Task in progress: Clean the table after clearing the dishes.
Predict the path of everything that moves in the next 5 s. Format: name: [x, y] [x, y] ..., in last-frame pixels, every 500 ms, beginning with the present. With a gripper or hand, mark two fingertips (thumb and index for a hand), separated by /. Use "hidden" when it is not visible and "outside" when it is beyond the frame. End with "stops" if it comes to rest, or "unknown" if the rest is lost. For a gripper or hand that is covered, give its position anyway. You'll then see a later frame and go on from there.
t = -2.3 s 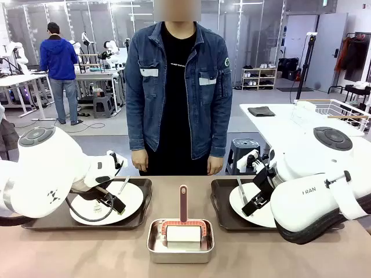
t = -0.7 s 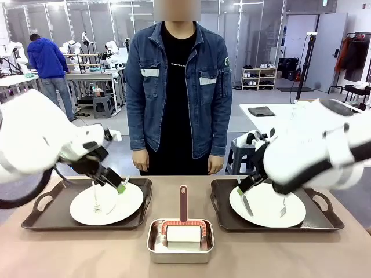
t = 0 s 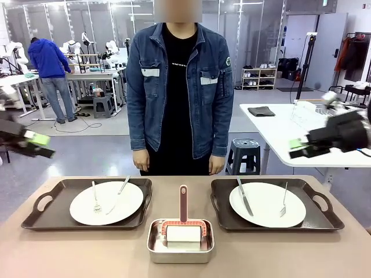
dark brown tray: [90, 204] [90, 204] [90, 204] [90, 204] [90, 204] [117, 188] [160, 163] [203, 147] [244, 134] [270, 127] [281, 125]
white plate: [107, 203] [107, 203] [107, 203] [107, 203] [107, 203] [133, 186] [176, 157] [210, 142] [242, 129] [263, 123] [275, 121]
silver fork: [96, 197] [96, 197] [96, 197] [96, 197] [96, 197] [120, 182] [160, 157] [199, 143] [238, 131] [263, 124] [275, 123]
silver table knife: [118, 195] [118, 195] [118, 195] [118, 195] [118, 195] [140, 179] [176, 152] [208, 138] [238, 126] [260, 121] [272, 119]
hand on the left: [148, 167]/[147, 171] [148, 167]/[147, 171] [144, 166]/[142, 171] [114, 165]/[111, 168] [72, 173]/[66, 178] [80, 170]/[72, 177] [118, 156]/[111, 163] [174, 147]/[168, 152] [235, 139]/[230, 143] [268, 134]/[264, 138] [281, 130]/[277, 135]
hand on the right: [210, 170]/[211, 175] [210, 171]/[211, 175] [208, 172]/[209, 176] [185, 168]/[186, 173] [157, 176]/[160, 181] [163, 169]/[169, 173] [190, 145]/[196, 148] outside outside outside outside
robot's left gripper: [41, 143]/[48, 155] outside outside outside outside outside outside outside outside [53, 117]/[44, 122] [112, 150]/[106, 141]
robot's right gripper: [295, 157]/[295, 146] [370, 184]/outside outside stops

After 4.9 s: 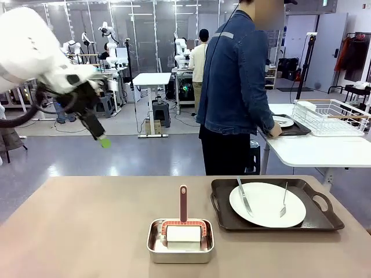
pink lint roller: [184, 221] [184, 221] [184, 221] [184, 221] [184, 221] [184, 221] [184, 221] [184, 221] [184, 221] [183, 219] [182, 205]
silver fork: [275, 123] [275, 123] [275, 123] [274, 119] [269, 108] [267, 96] [268, 92] [268, 90] [268, 89] [271, 90] [288, 96]
dark gray cloth: [261, 111] [261, 111] [260, 111] [257, 104] [260, 93] [268, 88] [269, 88] [268, 89] [267, 90] [265, 91] [258, 93]
hand on the left: [281, 131]/[276, 136] [283, 126]/[279, 131] [277, 121]/[277, 124] [272, 119]/[273, 122] [277, 106]/[274, 110] [272, 93]/[270, 98] [266, 89]/[265, 94] [264, 88]/[263, 93] [265, 88]/[262, 93] [269, 89]/[266, 94] [287, 95]/[286, 100]
robot's left gripper: [104, 144]/[97, 136] [121, 156]/[116, 147] [120, 157]/[116, 148] [156, 165]/[158, 153] [173, 170]/[178, 161] [185, 184]/[188, 175] [186, 196]/[188, 187] [184, 204]/[187, 196] [186, 209]/[187, 203] [184, 209]/[185, 205] [183, 207]/[183, 205]

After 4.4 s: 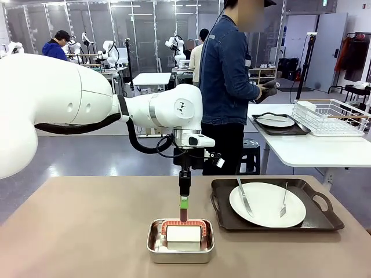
pink lint roller: [184, 221] [182, 208] [180, 194] [166, 170] [151, 162] [151, 167] [148, 178] [143, 189] [135, 195] [128, 202] [105, 204]
silver fork: [268, 89] [285, 95] [302, 101] [307, 105] stops
silver table knife: [272, 119] [272, 119] [272, 119] [272, 119] [273, 119] [272, 114] [269, 103] [270, 96] [270, 94] [272, 95] [278, 94]
dark gray cloth: [267, 90] [259, 93] [252, 95] [250, 96] hidden hidden [265, 101] [269, 99] [269, 97] [267, 97] [256, 94]
hand on the left: [265, 87]/[261, 93] [284, 94]/[282, 98] [302, 100]/[303, 104] [291, 108]/[293, 112] [268, 118]/[271, 120] [268, 112]/[270, 114] [264, 100]/[262, 105] [265, 94]/[262, 100] [268, 94]/[266, 100] [268, 94]/[265, 100] [278, 92]/[276, 98]
hand on the right: [264, 86]/[270, 88] outside outside outside outside outside [261, 96]/[267, 101] [263, 92]/[270, 97] [263, 90]/[270, 95] [264, 91]/[271, 96] outside
robot's left gripper: [185, 208]/[185, 206] [183, 208]/[184, 206] [182, 186]/[181, 184] [164, 147]/[160, 147] [147, 151]/[142, 151] [149, 147]/[144, 148] [141, 159]/[137, 163] [133, 177]/[130, 180] [129, 185]/[125, 188] [121, 191]/[118, 195] [96, 195]/[94, 199]

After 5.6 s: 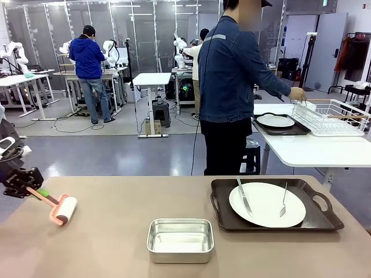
pink lint roller: [56, 206] [33, 207] [31, 186] [32, 175] [31, 175] [53, 167] [75, 160] [103, 156] [155, 169] [160, 171] [165, 184]
white plate: [275, 121] [275, 121] [275, 121] [277, 118] [268, 104] [273, 106] [277, 107] [280, 108] [275, 104] [297, 95] [333, 83]
dark gray cloth: [252, 94] [250, 96] [256, 98] [261, 92] [272, 96] [271, 99] [270, 101] [269, 103] [267, 103] [270, 105] [268, 98]
hand on the left: [302, 97]/[305, 101] [288, 108]/[288, 112] [274, 122]/[274, 127] [274, 116]/[270, 121] [268, 102]/[265, 108] [271, 103]/[268, 108] [274, 104]/[270, 109] [276, 104]/[272, 108] [274, 100]/[269, 105] [292, 92]/[288, 98] [329, 79]/[326, 86]
robot's left gripper: [45, 195]/[40, 198] [26, 193]/[20, 195] [25, 174]/[19, 175] [26, 161]/[20, 162] [25, 162]/[19, 162] [25, 162]/[19, 162] [37, 153]/[31, 153] [99, 144]/[96, 140] [152, 163]/[152, 158] [160, 164]/[159, 159] [165, 178]/[165, 173]

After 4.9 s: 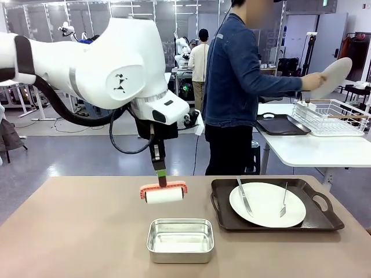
pink lint roller: [162, 180] [174, 200] [176, 211] [178, 217] [178, 221] stops
white plate: [331, 78] [340, 101] [337, 109] [344, 107] stops
dark gray cloth: [270, 97] [264, 98] hidden hidden [255, 113] [261, 113] stops
hand on the left: [326, 77]/[322, 83] [343, 87]/[342, 94] [346, 94]/[344, 100] [350, 96]/[354, 95] [308, 114]/[307, 118] [240, 145]/[246, 148] [230, 145]/[238, 147] [232, 142]/[239, 144] [224, 144]/[227, 146] [216, 145]/[215, 148] [191, 150]/[188, 155]
hand on the right: outside outside outside outside outside [259, 112]/[263, 112] [261, 112]/[266, 110] [249, 108]/[252, 106] [243, 118]/[246, 118] [237, 129]/[240, 130] [228, 139]/[231, 143]
robot's left gripper: [163, 174]/[162, 169] [174, 191]/[174, 186] [175, 201]/[176, 197] [178, 205]/[178, 202] [177, 210]/[178, 206] [177, 209]/[179, 198] [177, 200]/[179, 188] [176, 192]/[177, 179] [176, 196]/[178, 183] [176, 195]/[178, 183] [159, 151]/[159, 151]

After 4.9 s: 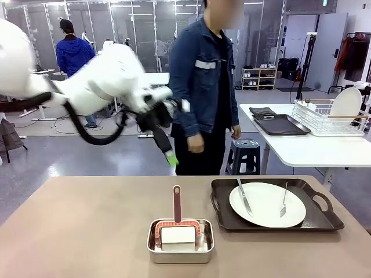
dark brown tray: [274, 204] [274, 204] [274, 204] [274, 204] [274, 204] [274, 204] [274, 204] [274, 204] [257, 195] [242, 172] [241, 154]
white plate: [268, 204] [268, 204] [268, 204] [268, 204] [268, 204] [268, 204] [268, 204] [268, 204] [254, 195] [242, 171] [242, 153]
silver fork: [284, 201] [284, 201] [284, 201] [284, 201] [284, 201] [284, 201] [284, 201] [284, 201] [268, 189] [251, 163] [249, 146]
silver table knife: [245, 197] [245, 197] [245, 197] [245, 197] [245, 197] [245, 197] [245, 197] [245, 197] [233, 190] [224, 169] [226, 153]
hand on the left: [202, 148]/[199, 153] [145, 158]/[143, 162] [159, 159]/[157, 164] [154, 164]/[152, 168] [149, 168]/[147, 173] [154, 166]/[153, 170] [200, 171]/[198, 178] [213, 185]/[209, 191] [201, 183]/[198, 189] [194, 168]/[191, 174] [199, 156]/[194, 161]
hand on the right: [232, 136]/[235, 139] [212, 155]/[213, 159] [217, 166]/[219, 169] [214, 169]/[216, 172] [211, 171]/[214, 175] [225, 170]/[229, 175] [307, 167]/[314, 173] [303, 188]/[314, 187] [279, 174]/[288, 173] [252, 151]/[259, 150] [242, 136]/[249, 135]
robot's left gripper: [173, 164]/[171, 159] [54, 136]/[68, 147] outside outside stops

